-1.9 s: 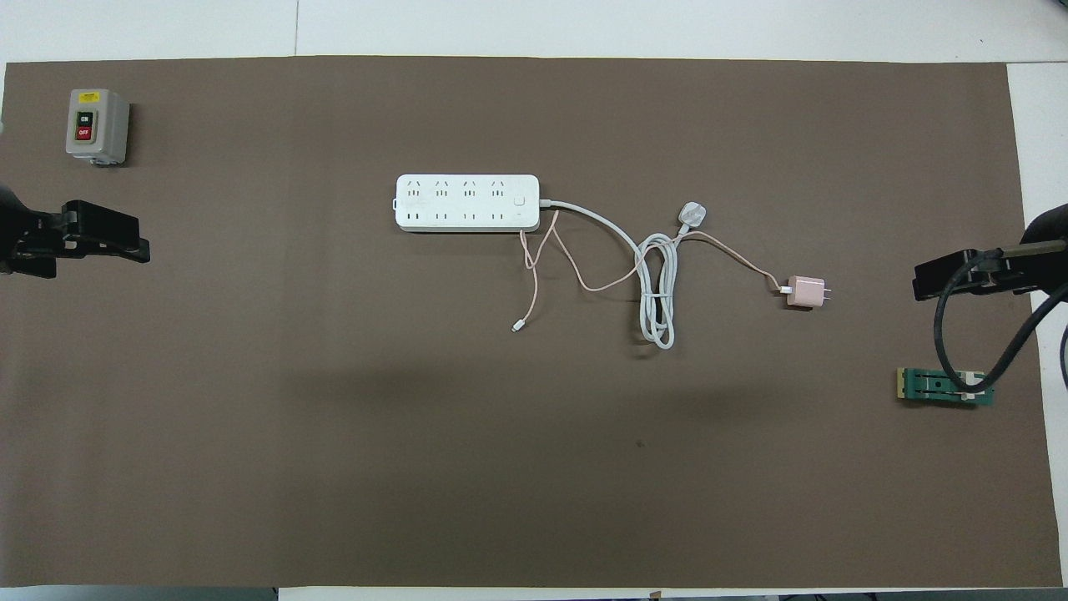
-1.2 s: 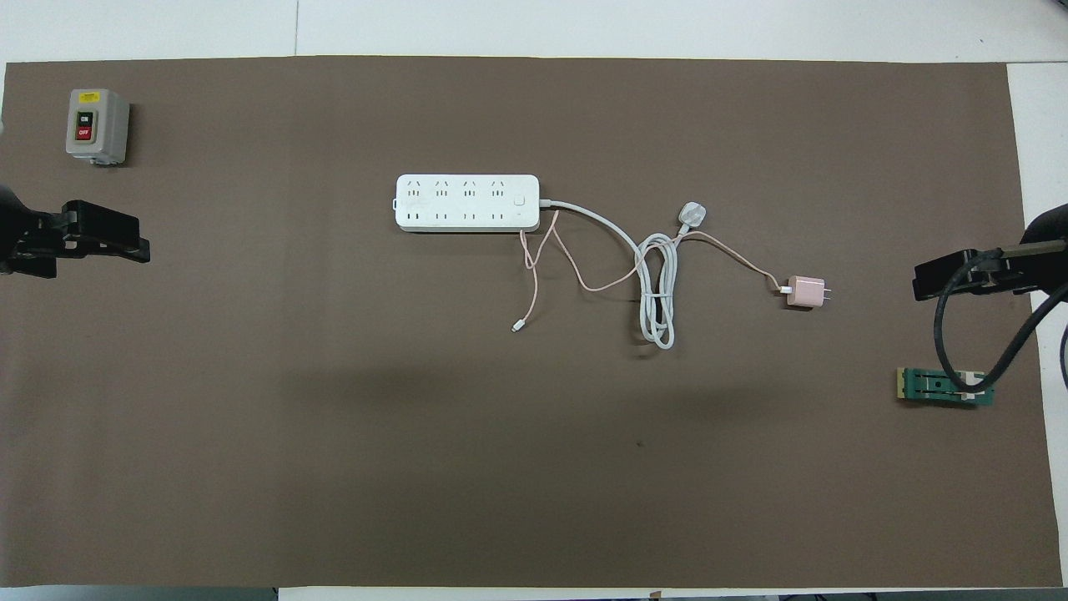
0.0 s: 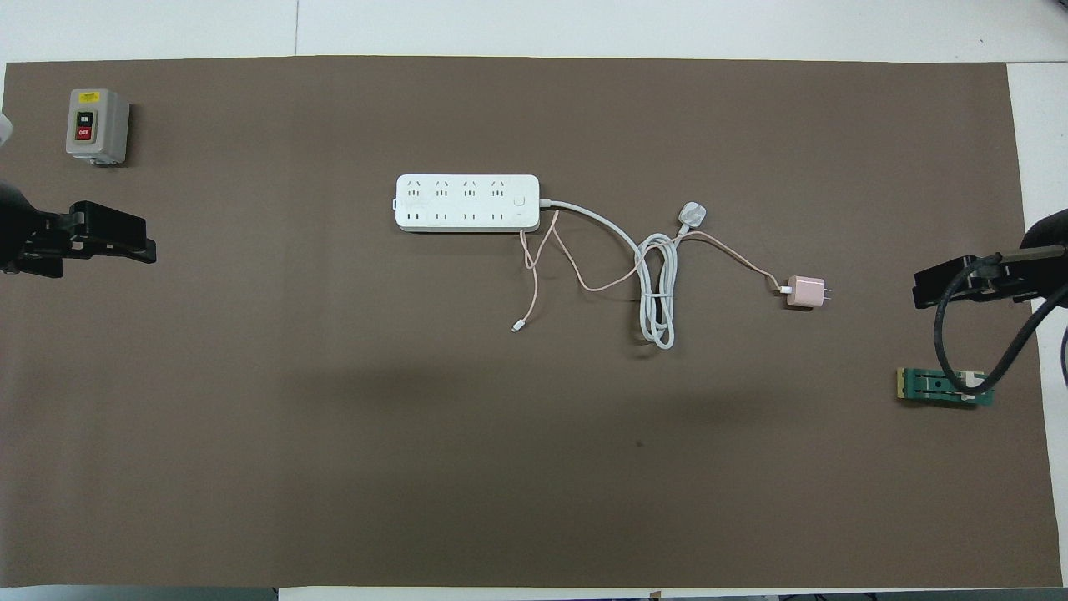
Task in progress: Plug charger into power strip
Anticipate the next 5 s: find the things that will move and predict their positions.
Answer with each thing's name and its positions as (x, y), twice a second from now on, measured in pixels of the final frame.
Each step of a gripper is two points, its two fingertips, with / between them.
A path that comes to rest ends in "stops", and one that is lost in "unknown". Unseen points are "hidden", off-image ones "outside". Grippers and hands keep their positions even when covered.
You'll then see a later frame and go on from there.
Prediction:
robot's right gripper: (1015, 288)/(922, 294) (1025, 305)/(933, 309) (1049, 300)/(955, 281) (1038, 302)/(966, 238) (980, 305)/(963, 217) (910, 269)/(906, 188) (906, 265)/(895, 189) (873, 275)/(863, 206) (855, 282)/(850, 220) (835, 285)/(833, 225) (820, 309)/(816, 252)

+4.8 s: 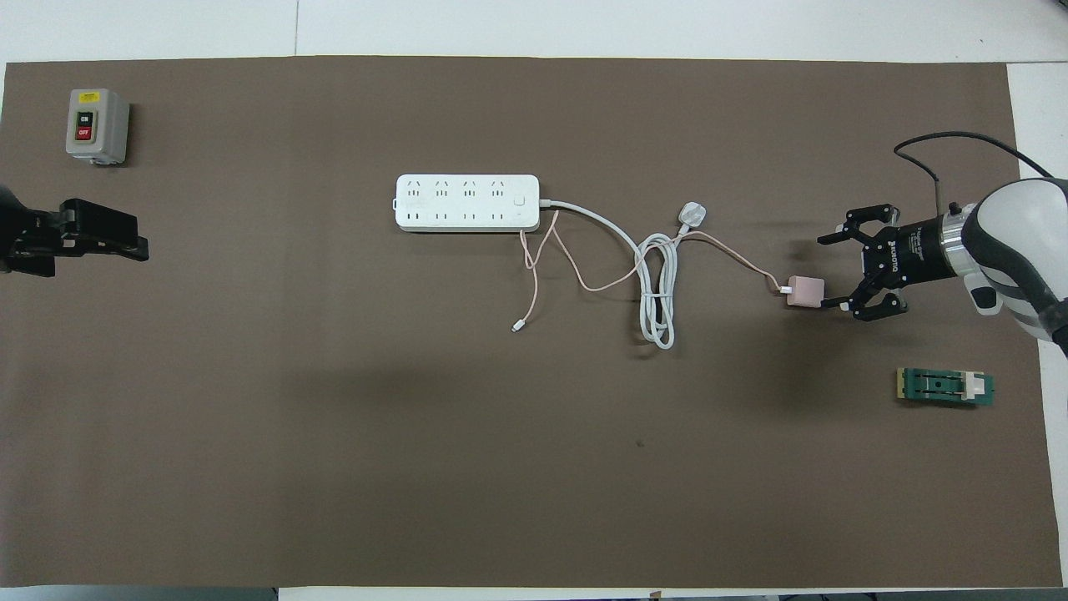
pink charger: (806, 292) (806, 292) (806, 292) (806, 292) (805, 293) (804, 292) (803, 251) (777, 192) (680, 173) (587, 179) (501, 184)
robot's left gripper: (137, 250)/(48, 266) (137, 250)/(48, 266) (137, 250)/(48, 266) (137, 250)/(48, 266) (136, 250)/(48, 266) (136, 250)/(48, 266) (136, 250)/(48, 266) (136, 250)/(48, 266) (143, 250)/(54, 265) (169, 237)/(112, 270) (219, 227)/(191, 256)
robot's right gripper: (824, 300)/(821, 242) (818, 317)/(814, 260) (819, 317)/(818, 262) (814, 320)/(812, 270) (811, 316)/(808, 274) (811, 309)/(806, 280) (808, 255)/(805, 224) (791, 208)/(787, 171) (687, 194)/(687, 156) (593, 202)/(597, 164) (507, 209)/(514, 171)

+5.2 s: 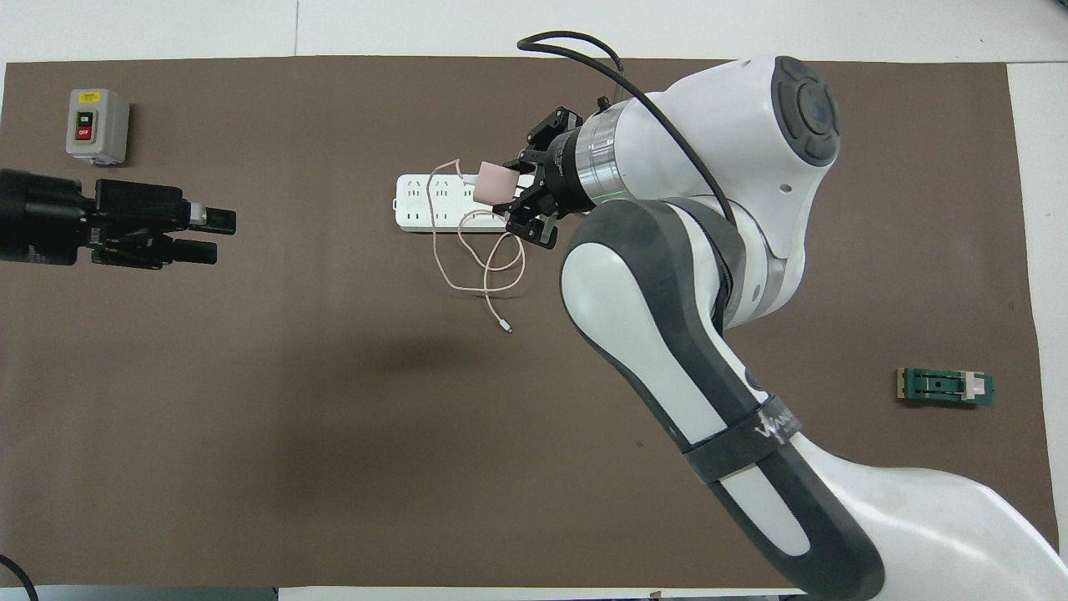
pink charger: (494, 184) (479, 188) (429, 203) (409, 220) (400, 232) stops
robot's left gripper: (237, 220)/(223, 251) (282, 211)/(284, 236) (329, 206)/(339, 229) (344, 193)/(356, 213) (363, 204)/(374, 223) (366, 228)/(378, 246) (381, 230)/(390, 246) (385, 219)/(395, 235) (399, 223)/(406, 235) stops
robot's right gripper: (497, 208)/(506, 172) (472, 212)/(482, 178) (429, 226)/(438, 191) (415, 249)/(417, 212) (410, 254)/(413, 217) (412, 252)/(415, 216) stops

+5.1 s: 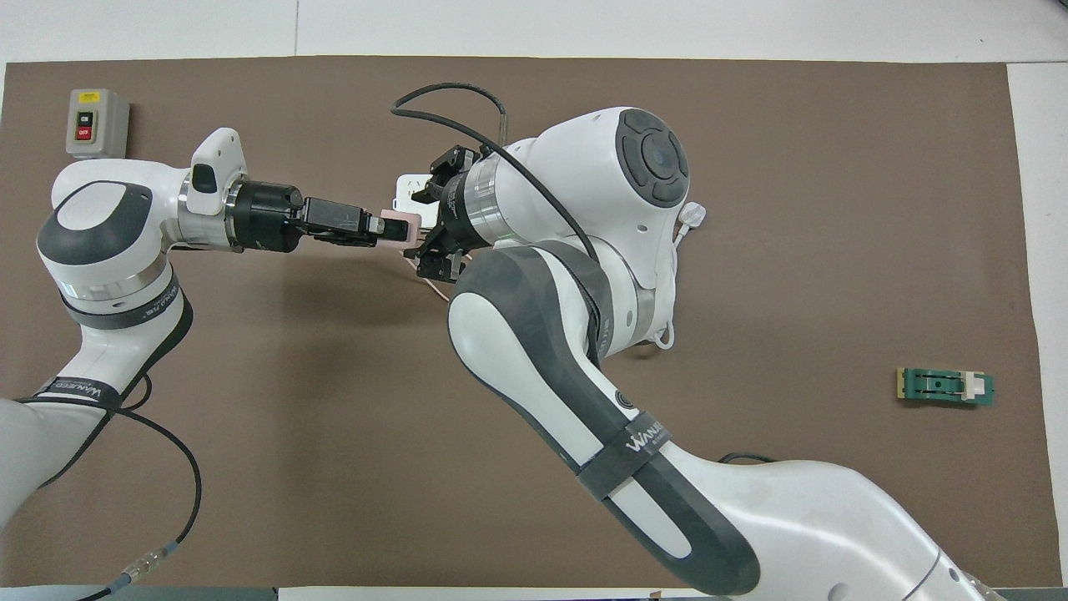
pink charger: (399, 229) (388, 243) (374, 258) (409, 285) hidden hidden hidden hidden hidden hidden hidden
robot's left gripper: (404, 228)/(407, 233) (396, 242)/(398, 246) (372, 261)/(364, 258) (412, 296)/(400, 282) (370, 234)/(368, 211) (382, 181)/(388, 159) (404, 182)/(411, 162) (384, 173)/(392, 153) (390, 187)/(399, 168) (393, 206)/(400, 187) (405, 213)/(410, 194)
robot's right gripper: (412, 251)/(419, 202) (464, 251)/(467, 172) (627, 251)/(601, 173) (819, 233)/(767, 167) (951, 226)/(871, 193) (1008, 251)/(916, 238) (1028, 273)/(934, 263) (1029, 262)/(935, 261) stops

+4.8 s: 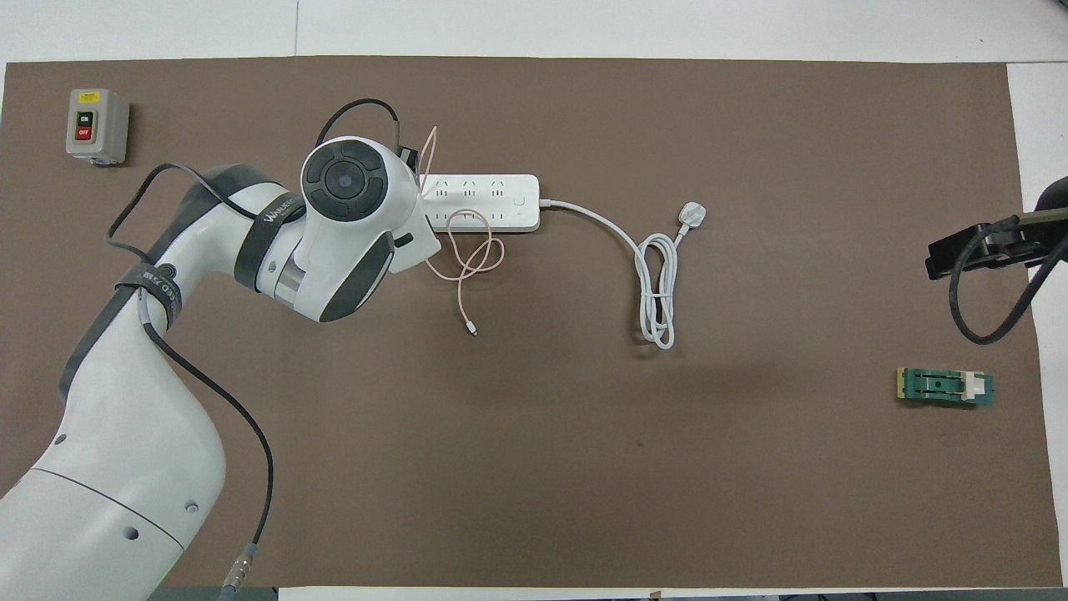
robot's left gripper: (399, 211)/(404, 191) (422, 220)/(425, 200) (425, 223)/(427, 203) (417, 224)/(419, 204) (403, 223)/(405, 202) stops

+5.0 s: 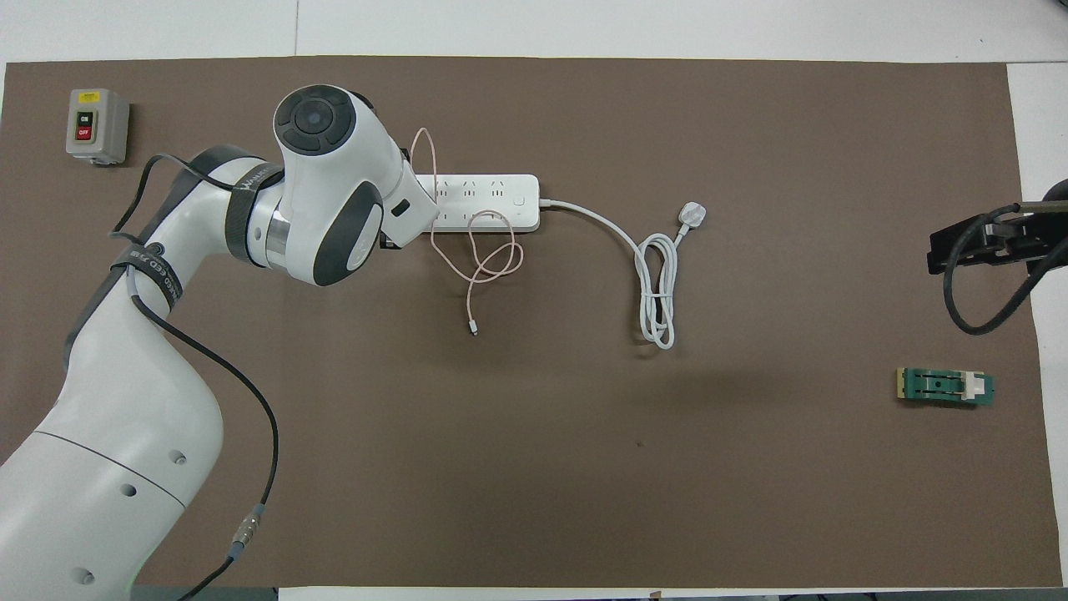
robot's left gripper: (407, 223)/(408, 203) (407, 223)/(408, 203) (407, 222)/(408, 203) (407, 222)/(408, 203) (408, 222)/(408, 202) (408, 220)/(408, 182) (401, 212)/(400, 150) (354, 192)/(347, 125) (304, 202)/(275, 139) (283, 201)/(230, 155) (245, 175)/(171, 165)

